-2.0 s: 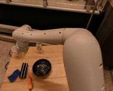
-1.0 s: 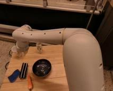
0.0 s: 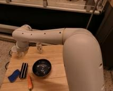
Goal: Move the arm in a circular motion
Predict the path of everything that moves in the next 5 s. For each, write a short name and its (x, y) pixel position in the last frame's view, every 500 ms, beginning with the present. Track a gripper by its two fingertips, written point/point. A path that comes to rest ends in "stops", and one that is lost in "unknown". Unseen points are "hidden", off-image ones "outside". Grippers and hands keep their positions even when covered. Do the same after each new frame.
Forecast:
robot's right gripper: (17, 56)/(25, 54) (25, 44)/(32, 43) (37, 47)/(43, 46) (34, 56)/(42, 55) (19, 63)/(27, 60) (11, 49)/(18, 46) (26, 40)/(33, 39) (40, 50)/(47, 49) (29, 60)/(37, 58) (10, 61)/(18, 55) (23, 44)/(30, 41)

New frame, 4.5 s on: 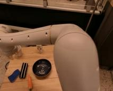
robot's right gripper: (10, 61)/(18, 55) (23, 44)/(30, 41) (40, 42)/(47, 41) (40, 60)/(47, 59) (24, 71)/(32, 67) (7, 61)/(15, 55) (25, 42)/(31, 40) (41, 39)/(47, 39) (43, 51)/(50, 50) (34, 71)/(41, 66) (15, 79)/(23, 71)

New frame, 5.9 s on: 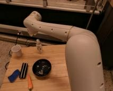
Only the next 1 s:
robot's right gripper: (29, 35)/(35, 33) (43, 37)/(49, 36) (40, 58)/(47, 57)

